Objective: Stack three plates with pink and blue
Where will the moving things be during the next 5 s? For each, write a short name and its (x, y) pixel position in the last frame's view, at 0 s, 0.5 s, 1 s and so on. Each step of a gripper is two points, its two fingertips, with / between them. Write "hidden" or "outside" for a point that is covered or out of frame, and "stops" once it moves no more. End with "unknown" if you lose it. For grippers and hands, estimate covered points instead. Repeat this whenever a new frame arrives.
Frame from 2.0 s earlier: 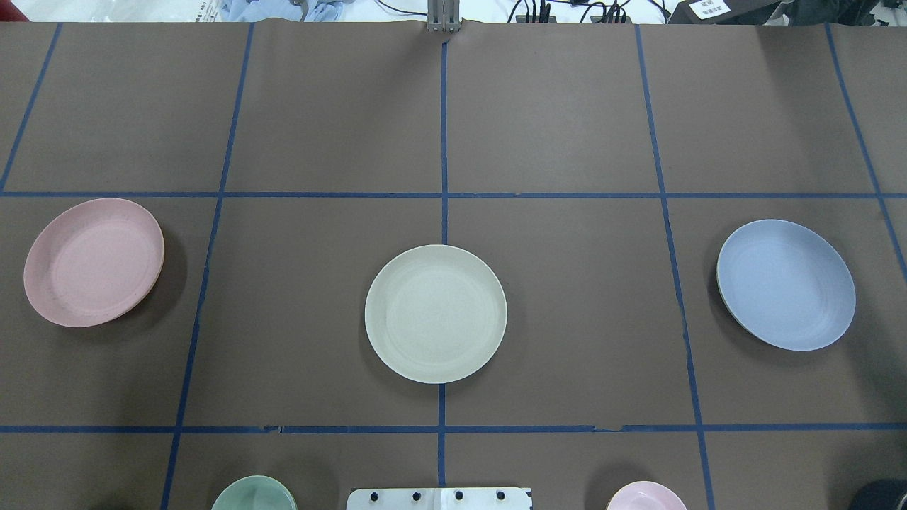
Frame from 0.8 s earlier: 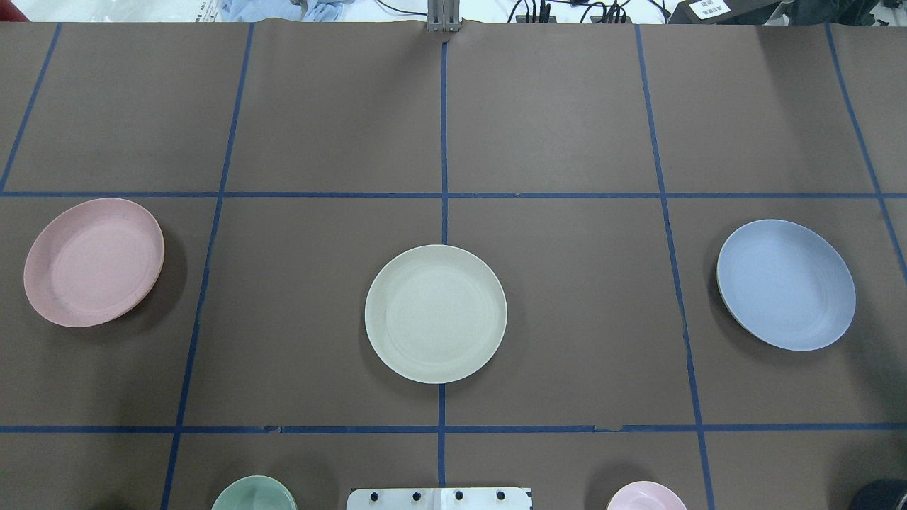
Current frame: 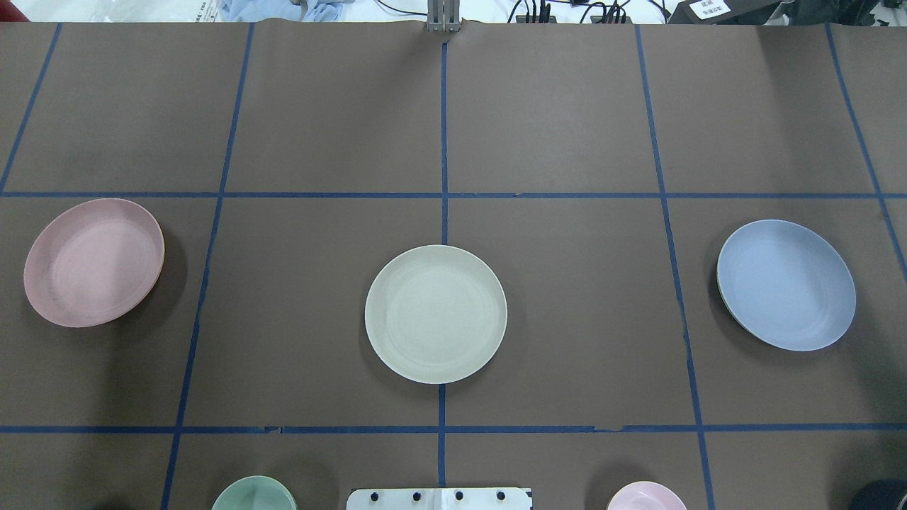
pink plate: (94, 262) (94, 262) (94, 262) (106, 266) (127, 256) (191, 233) (337, 250) (412, 269) (426, 291) (439, 312) (439, 312)
robot's left gripper: outside outside/(19, 225) (28, 241)/(66, 248) (37, 255)/(67, 260) (59, 260)/(62, 260) (123, 221)/(125, 220) (293, 249)/(295, 248) (358, 290)/(360, 290) (372, 306)/(374, 306) (367, 310)/(379, 307) (343, 296)/(384, 285)
robot's right gripper: outside (899, 211)/outside (897, 213)/outside (897, 215)/outside (896, 215)/outside (895, 214)/outside (892, 212)/outside (890, 212)/outside (890, 212)/outside (887, 212)/outside (845, 218)/(892, 215)

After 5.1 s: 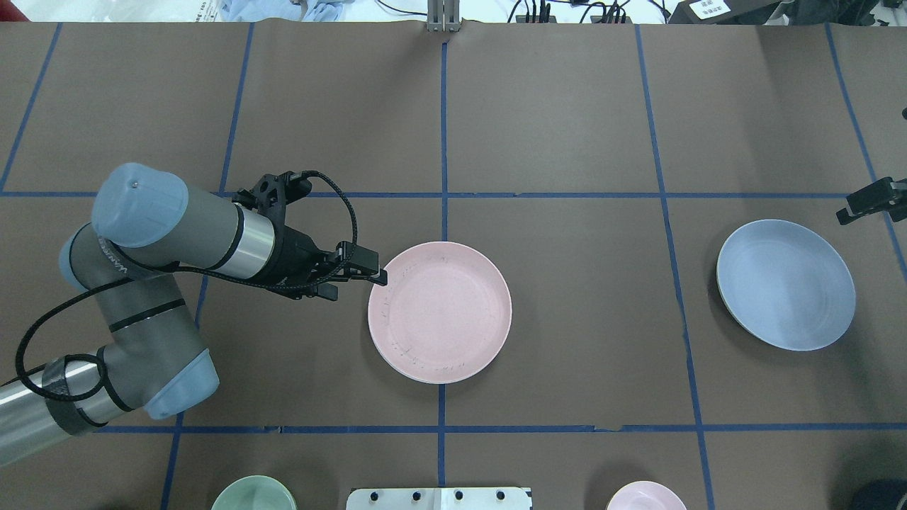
blue plate: (787, 285) (787, 285) (787, 285) (787, 285) (765, 267) (662, 214) (508, 223) (441, 271) (429, 298) (439, 312) (439, 312)
robot's left gripper: (340, 293)/(383, 281) (332, 281)/(376, 267) (331, 280)/(376, 265) (329, 277)/(374, 263) (327, 272)/(372, 257) (322, 265)/(366, 248) (282, 238)/(325, 224) (257, 213)/(299, 199) (256, 210)/(299, 196) (255, 210)/(298, 196) (202, 197)/(244, 193)
robot's right gripper: (842, 220)/(890, 217) (826, 239)/(870, 235) (816, 254)/(854, 251) (821, 261)/(843, 258) (825, 258)/(827, 258) (728, 212)/(730, 213) (567, 227)/(569, 228) (503, 285)/(505, 285) (499, 304)/(501, 305) (501, 299)/(525, 306) (570, 253)/(617, 270)

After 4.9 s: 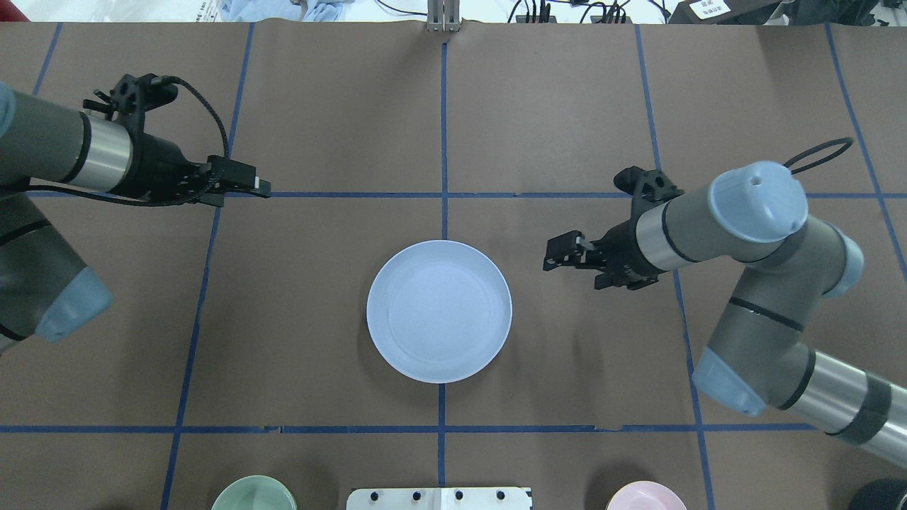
robot's left gripper: (221, 199)/(264, 192) (90, 189)/(133, 200) outside outside outside outside outside outside outside outside outside
robot's right gripper: (550, 265)/(596, 281) (693, 226)/(742, 232) (817, 197)/(868, 195) outside outside outside stops

